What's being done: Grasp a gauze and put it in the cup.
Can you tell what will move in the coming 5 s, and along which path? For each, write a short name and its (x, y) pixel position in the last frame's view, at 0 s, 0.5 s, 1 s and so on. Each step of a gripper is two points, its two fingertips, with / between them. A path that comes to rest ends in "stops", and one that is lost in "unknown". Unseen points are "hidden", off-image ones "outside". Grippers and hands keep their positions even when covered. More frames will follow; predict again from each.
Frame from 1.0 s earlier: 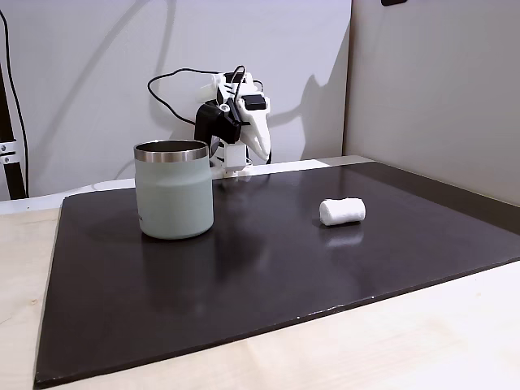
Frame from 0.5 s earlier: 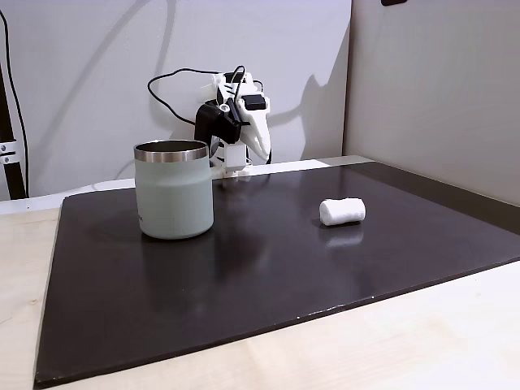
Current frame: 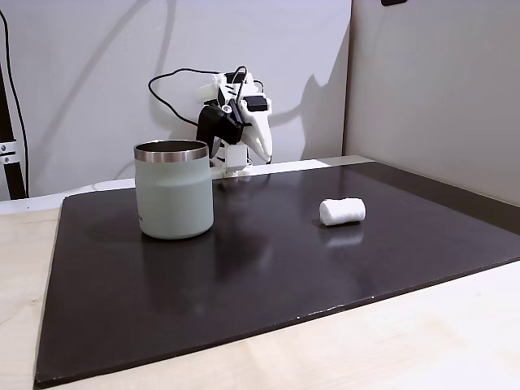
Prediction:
white gauze roll: (342, 211) (342, 211) (342, 211) (342, 211) (342, 211) (339, 210) (336, 202) (331, 170) (294, 101) (197, 87) (167, 94)
white robot gripper: (270, 156)/(267, 161) (290, 140)/(287, 145) (315, 150)/(309, 153) (337, 180)/(325, 176) (349, 201)/(336, 193) (351, 219)/(338, 210) (345, 214)/(340, 211) (341, 181)/(336, 180) (302, 108)/(298, 112) (199, 93)/(201, 100) (168, 102)/(174, 109)

